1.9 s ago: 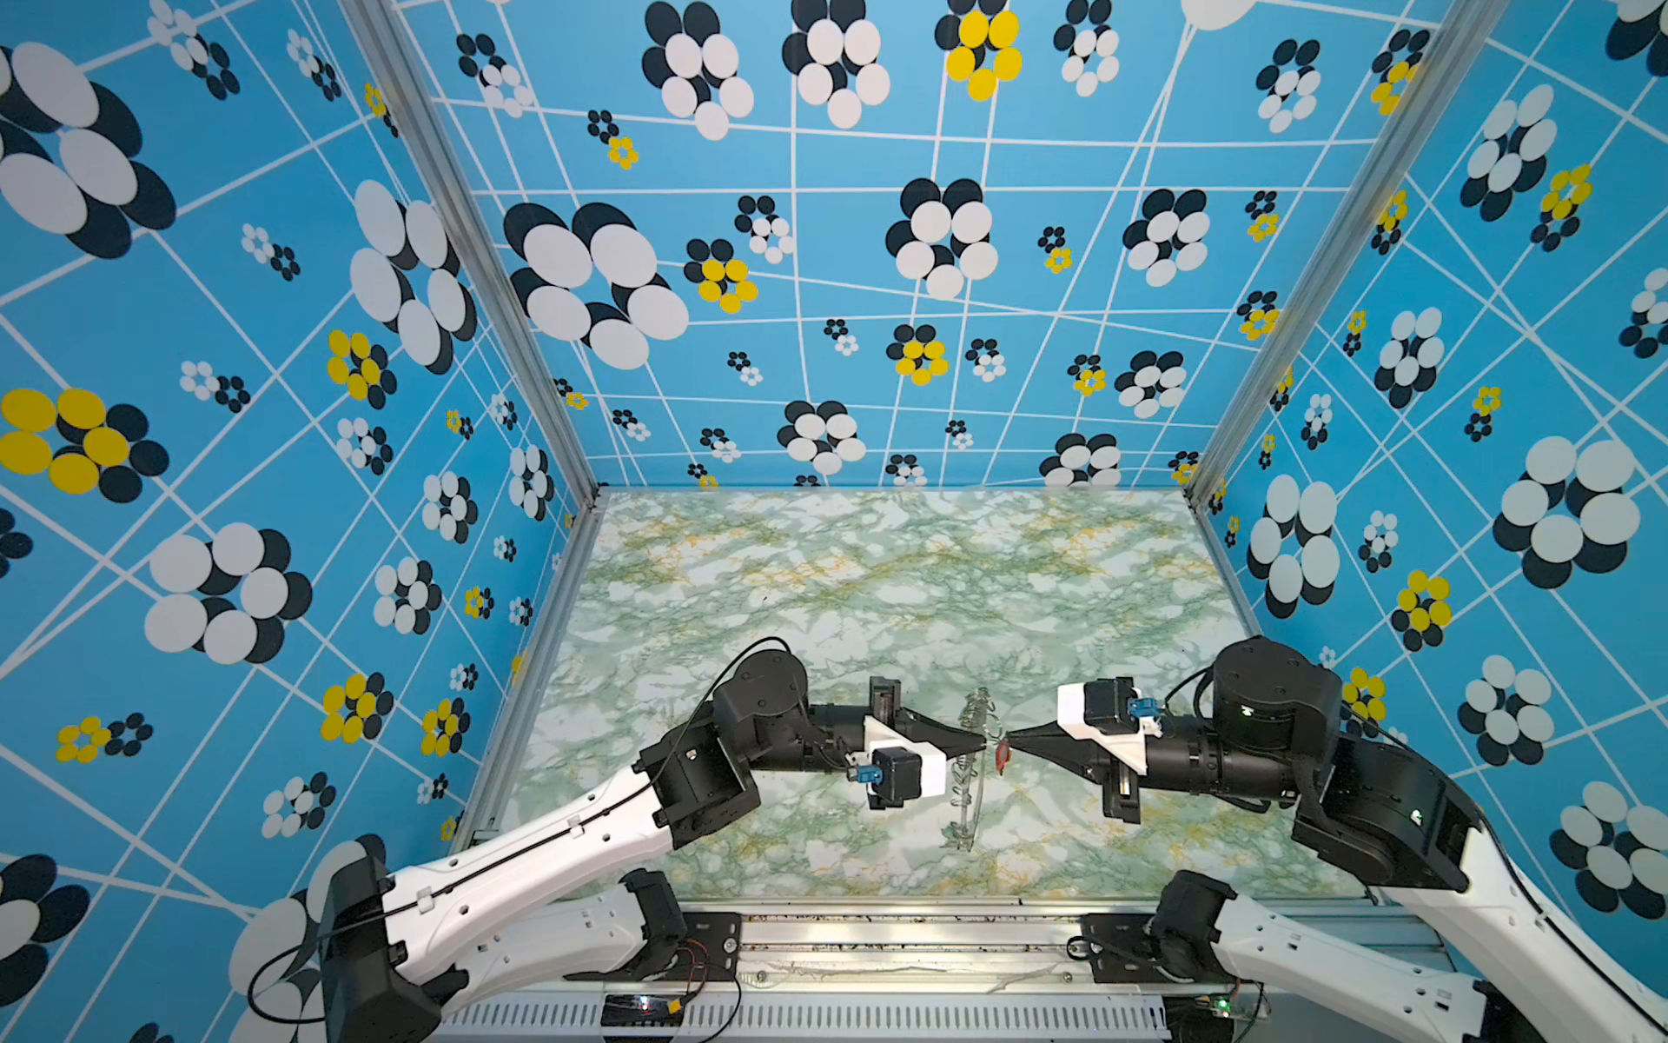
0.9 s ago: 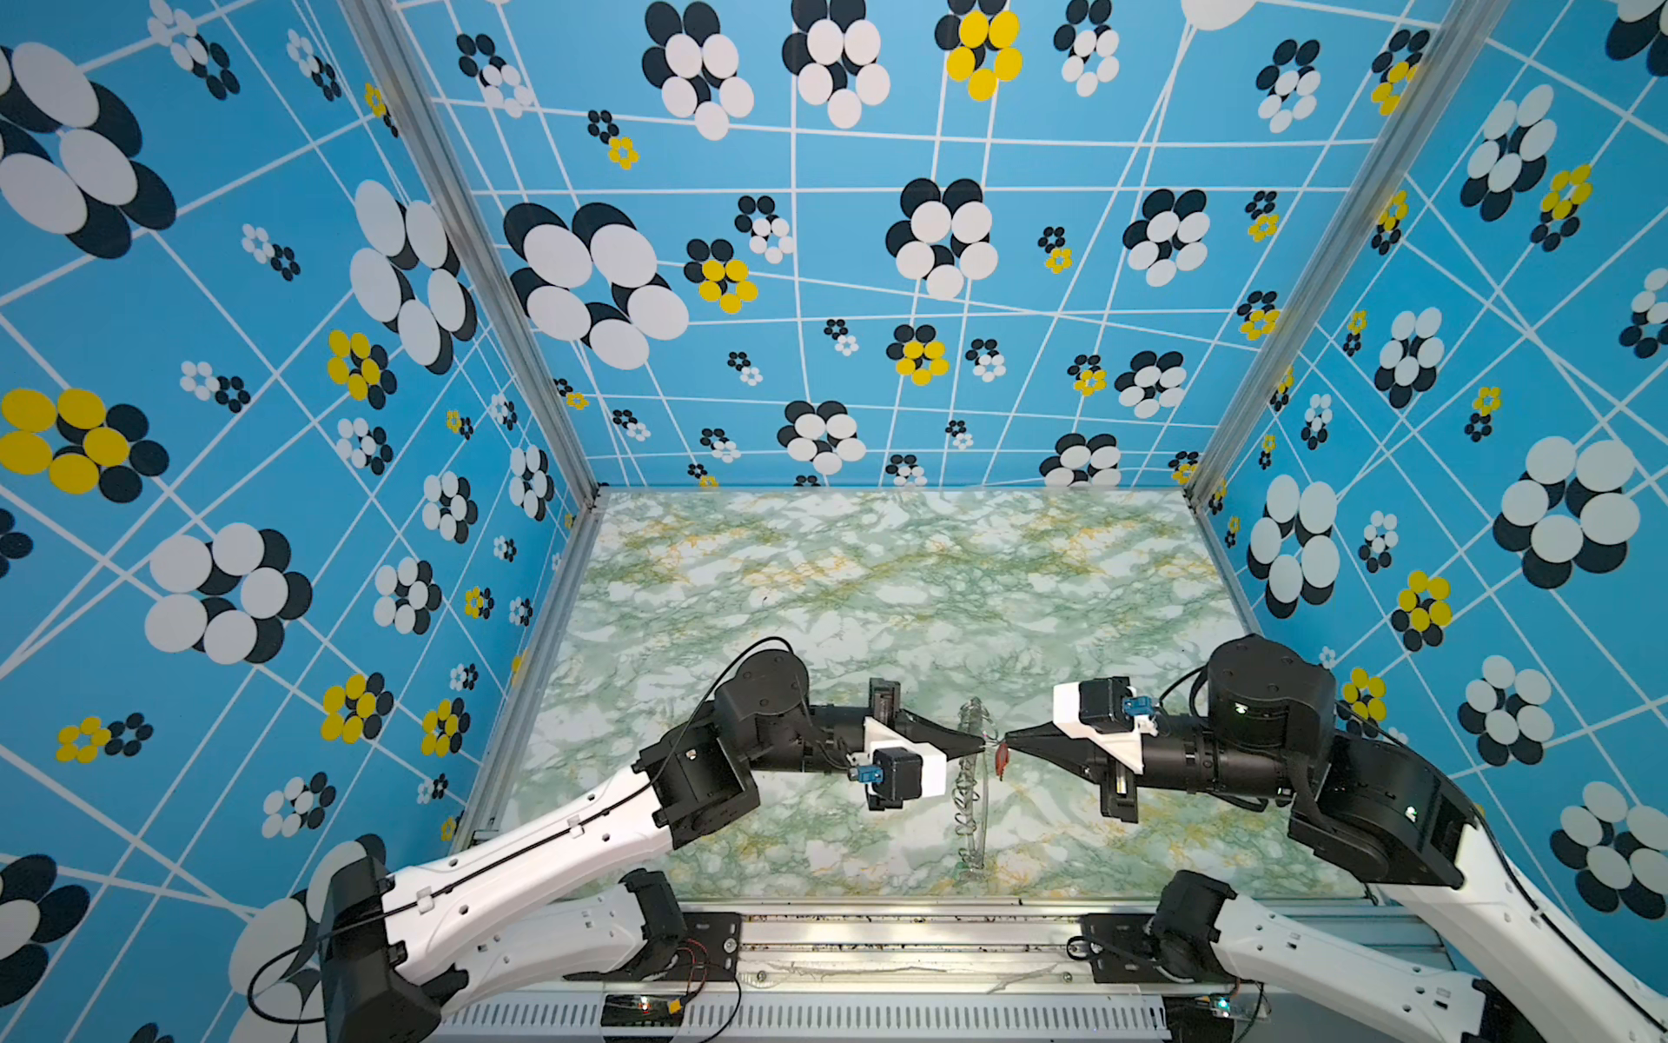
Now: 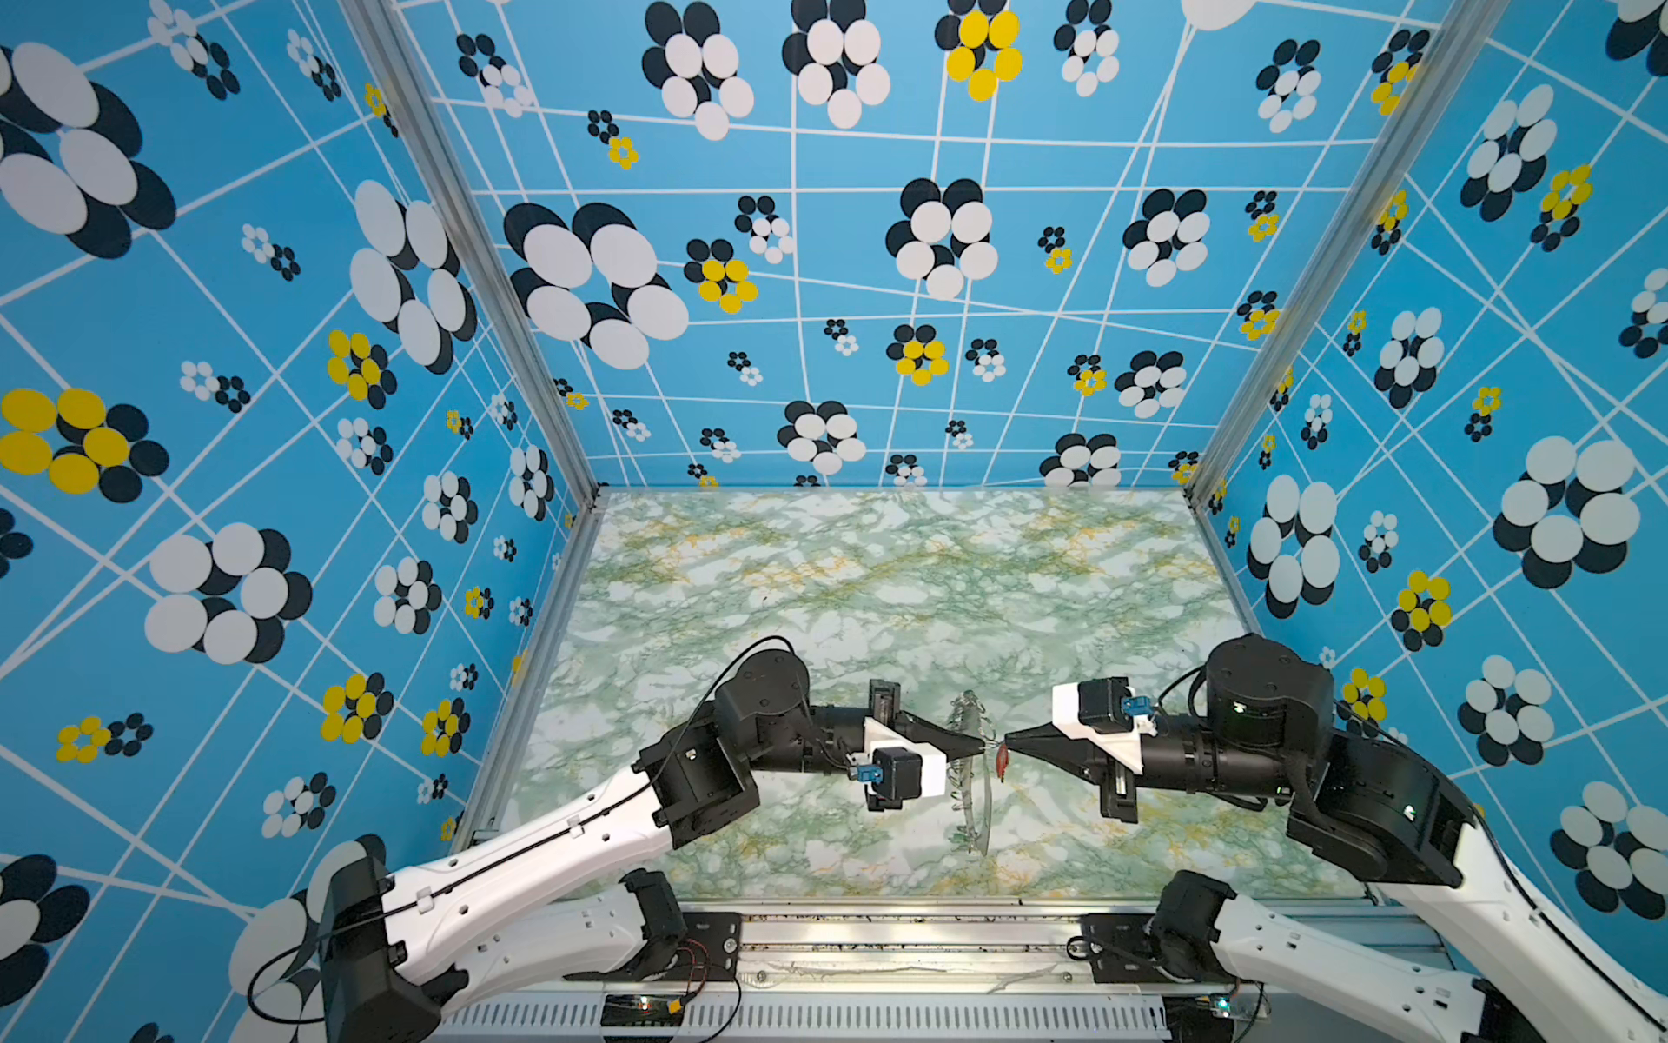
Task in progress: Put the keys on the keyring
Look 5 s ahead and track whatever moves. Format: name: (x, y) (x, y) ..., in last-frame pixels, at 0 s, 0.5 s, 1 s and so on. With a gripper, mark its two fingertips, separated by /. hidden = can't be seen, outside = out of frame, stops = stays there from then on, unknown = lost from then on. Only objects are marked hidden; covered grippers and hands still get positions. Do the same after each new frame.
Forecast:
red-headed key: (1001, 759) (1001, 759) (996, 759) (993, 760) (993, 761) (992, 759) (989, 755) (993, 753) (991, 751) (994, 749) (1006, 722)
robot's right gripper: (1008, 739)/(1008, 739) (1006, 742)/(1006, 741) (1005, 746)/(1005, 745) (999, 748)/(999, 747) (1000, 748)/(1000, 747) (1000, 749)/(1000, 748) (993, 747)/(993, 746) (988, 737)/(988, 736) (986, 730)/(986, 729) (1021, 735)/(1031, 694) (1033, 734)/(1040, 699)

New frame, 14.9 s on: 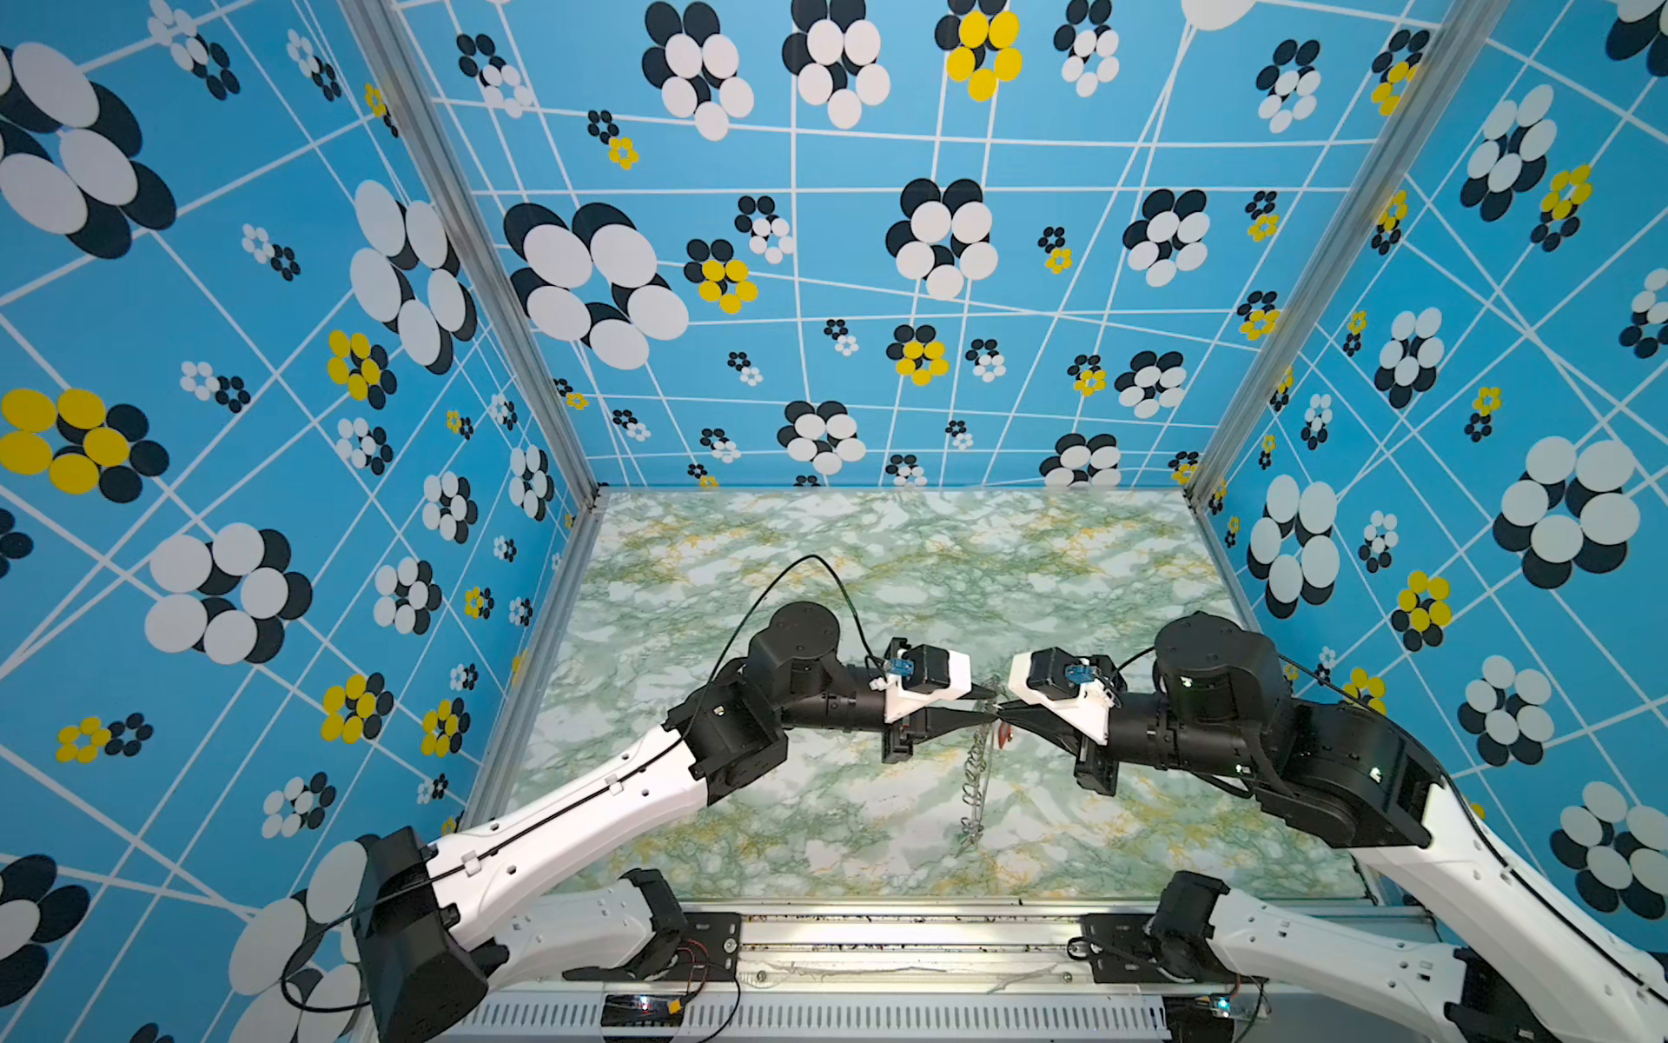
robot's left gripper: (994, 696)/(996, 717) (997, 710)/(997, 712) (997, 711)/(997, 713) (993, 696)/(993, 698) (993, 696)/(993, 697) (985, 693)/(985, 695) (983, 685)/(984, 687) (984, 692)/(984, 694) (983, 689)/(983, 691) (978, 679)/(978, 681) (967, 663)/(968, 665)
robot's right gripper: (1001, 713)/(1001, 713) (1000, 714)/(1000, 714) (1000, 718)/(1001, 714) (1007, 720)/(1013, 695) (1009, 705)/(1009, 704) (999, 709)/(999, 708) (1006, 727)/(1015, 692) (1000, 707)/(1005, 687) (1002, 700)/(1002, 699) (991, 695)/(991, 695) (971, 688)/(971, 685)

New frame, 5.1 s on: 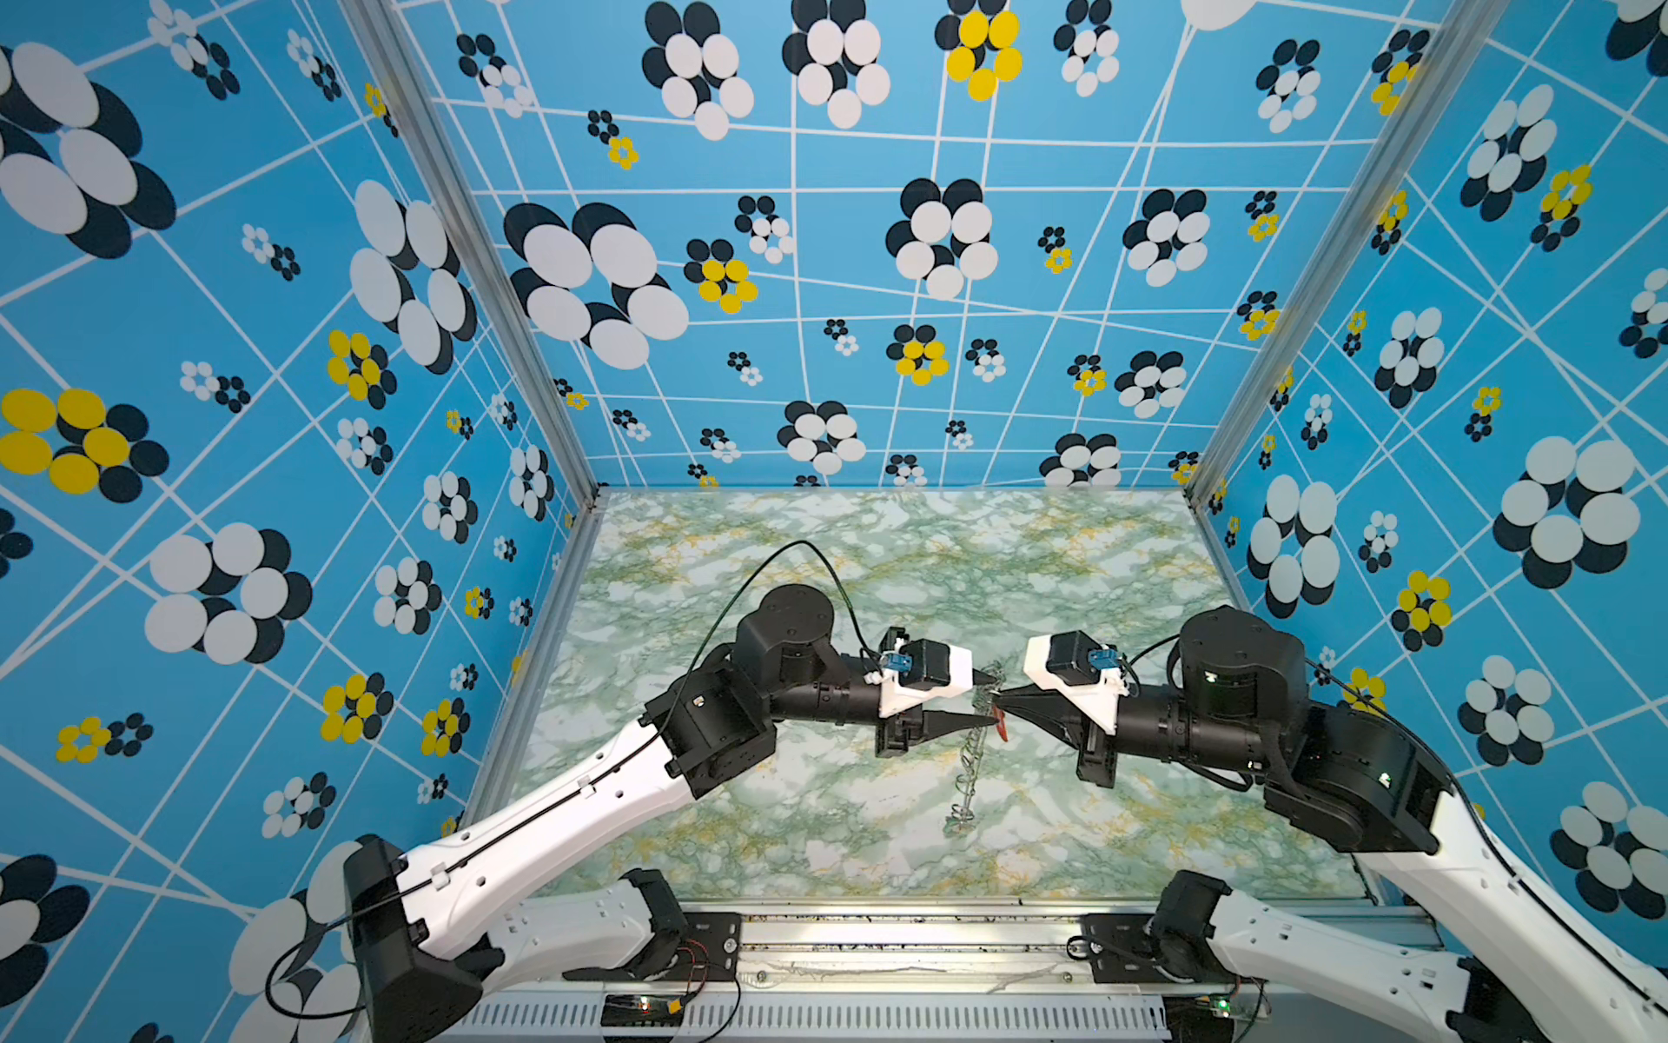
robot's left gripper: (967, 659)/(968, 661) (968, 652)/(968, 654) (982, 670)/(982, 671) (984, 675)/(984, 677) (985, 679)/(985, 680) (986, 681)/(986, 682) (984, 675)/(983, 703) (1000, 683)/(1000, 719) (995, 677)/(997, 711) (999, 697)/(999, 699) (1004, 697)/(1004, 699)
robot's right gripper: (965, 702)/(968, 690) (997, 730)/(1004, 700) (1005, 712)/(1009, 692) (995, 705)/(999, 687) (992, 696)/(997, 673) (990, 689)/(990, 688) (991, 692)/(991, 691) (997, 694)/(998, 693) (999, 700)/(999, 700) (1001, 705)/(1001, 704) (1008, 713)/(1012, 694)

